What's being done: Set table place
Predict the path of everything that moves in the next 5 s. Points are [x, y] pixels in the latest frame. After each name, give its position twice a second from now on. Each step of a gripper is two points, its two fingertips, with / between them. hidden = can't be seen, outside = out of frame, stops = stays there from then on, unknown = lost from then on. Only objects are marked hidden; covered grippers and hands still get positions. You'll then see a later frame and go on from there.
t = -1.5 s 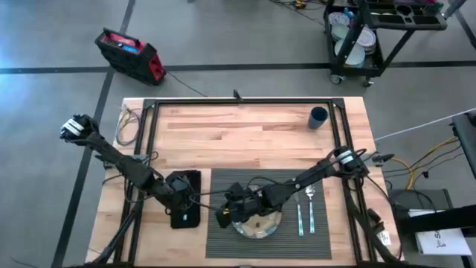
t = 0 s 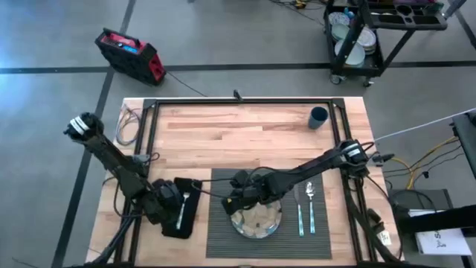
left gripper: [172, 211]/[175, 211] [173, 211]/[176, 212] [174, 212]/[177, 212] [176, 212]/[178, 213] [176, 213]/[178, 214] [176, 214]/[178, 214] [175, 214]/[178, 214] [176, 212]/[179, 213] [184, 203]/[187, 204] [198, 191]/[200, 188] [211, 186]/[212, 183]
right gripper: [236, 194]/[237, 191] [236, 194]/[237, 191] [236, 195]/[237, 192] [236, 195]/[237, 192] [236, 195]/[237, 192] [236, 194]/[237, 191] [236, 194]/[237, 191] [240, 188]/[241, 184] [260, 161]/[262, 154] [295, 118]/[293, 109] [312, 122]/[314, 115]

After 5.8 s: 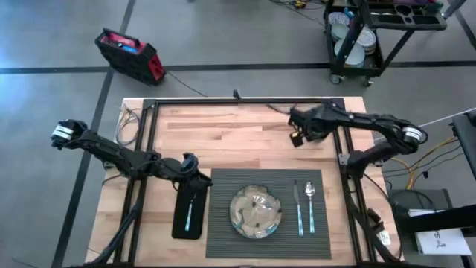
dark blue cup: [316, 130] hidden hidden hidden hidden [311, 156] [311, 156] [311, 156] [311, 156] [309, 154] [308, 152]
gray striped placemat: [268, 214] [268, 214] [268, 214] [268, 214] [268, 214] [268, 214] [268, 214] [268, 214] [265, 213] [260, 211] [256, 210]
beige patterned plate: [256, 211] [256, 211] [256, 211] [256, 211] [256, 211] [256, 211] [256, 211] [256, 211] [253, 211] [247, 209] [243, 208]
knife with light blue handle: [298, 208] [298, 208] [298, 208] [298, 208] [298, 208] [298, 208] [298, 208] [298, 208] [295, 206] [289, 204] [286, 203]
spoon with light blue handle: [311, 206] [311, 206] [311, 206] [311, 206] [311, 206] [311, 206] [311, 206] [311, 206] [309, 205] [301, 203] [297, 202]
left gripper: [212, 185]/[213, 182] [212, 187]/[212, 184] [211, 189]/[212, 186] [210, 190]/[211, 187] [208, 190]/[210, 187] [208, 193]/[211, 190] [210, 199]/[215, 196] [210, 201]/[215, 199] [207, 201]/[212, 199] [203, 200]/[207, 199] [200, 199]/[204, 198]
right gripper: [310, 132]/[313, 130] [305, 151]/[308, 149] [303, 156]/[306, 153] [302, 158]/[306, 156] [299, 163]/[305, 159] [299, 176]/[306, 173] [306, 199]/[311, 198] [313, 212]/[317, 211] [312, 215]/[316, 214] stops

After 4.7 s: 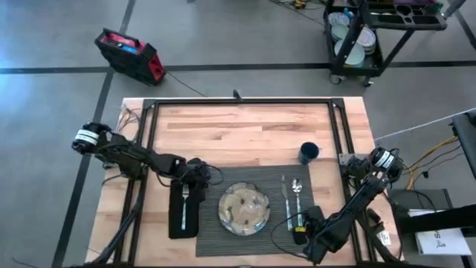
left gripper: [201, 199]/[205, 198] [199, 199]/[203, 198] [200, 198]/[205, 196] [185, 205]/[189, 204] [176, 209]/[179, 209] [173, 209]/[176, 209] [173, 207]/[176, 207] [184, 204]/[186, 203] [198, 205]/[199, 203] [203, 207]/[204, 205] [203, 207]/[205, 205]
right gripper: [310, 216]/[314, 214] [309, 216]/[313, 214] [308, 214]/[312, 212] [283, 198]/[288, 196] [268, 191]/[273, 188] [265, 190]/[269, 187] [274, 181]/[279, 177] [288, 163]/[292, 158] [297, 155]/[302, 150] stops

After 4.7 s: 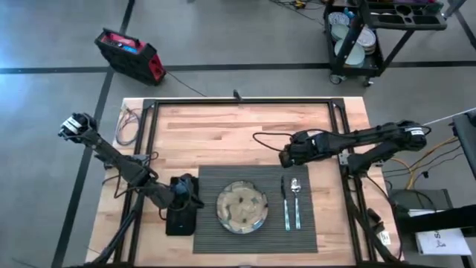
left gripper: [203, 207]/[205, 205] [203, 207]/[205, 205] [203, 207]/[205, 204] [203, 206]/[205, 204] [204, 205]/[205, 203] [204, 205]/[205, 203] [204, 205]/[205, 203] [209, 192]/[210, 190] [208, 168]/[209, 165] [181, 101]/[181, 98] [163, 94]/[162, 91]
right gripper: [298, 154]/[301, 151] [294, 154]/[298, 150] [294, 161]/[299, 158] [297, 174]/[302, 171] [300, 186]/[305, 184] [300, 181]/[305, 179] [301, 176]/[306, 174] [298, 166]/[302, 163] [305, 146]/[309, 143] [351, 92]/[353, 89] [382, 72]/[384, 69]

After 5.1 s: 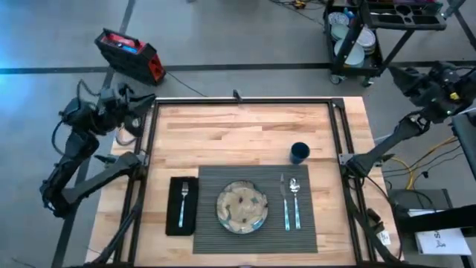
left gripper: [155, 97]/[155, 94] [140, 110]/[138, 108] [141, 121]/[140, 118] [156, 123]/[155, 121] [164, 131]/[162, 129] [169, 140]/[168, 138] [175, 149]/[174, 147] [180, 154]/[179, 152] [184, 158]/[184, 156] [187, 163]/[187, 161] [187, 163]/[187, 161]
right gripper: [388, 69]/[390, 65] [400, 74]/[403, 72] [396, 89]/[399, 87] [383, 97]/[386, 95] [377, 100]/[379, 98] [373, 102]/[375, 99] [368, 103]/[371, 101] [345, 112]/[347, 110] [317, 124]/[318, 121] [307, 137]/[308, 135] [302, 148]/[302, 146]

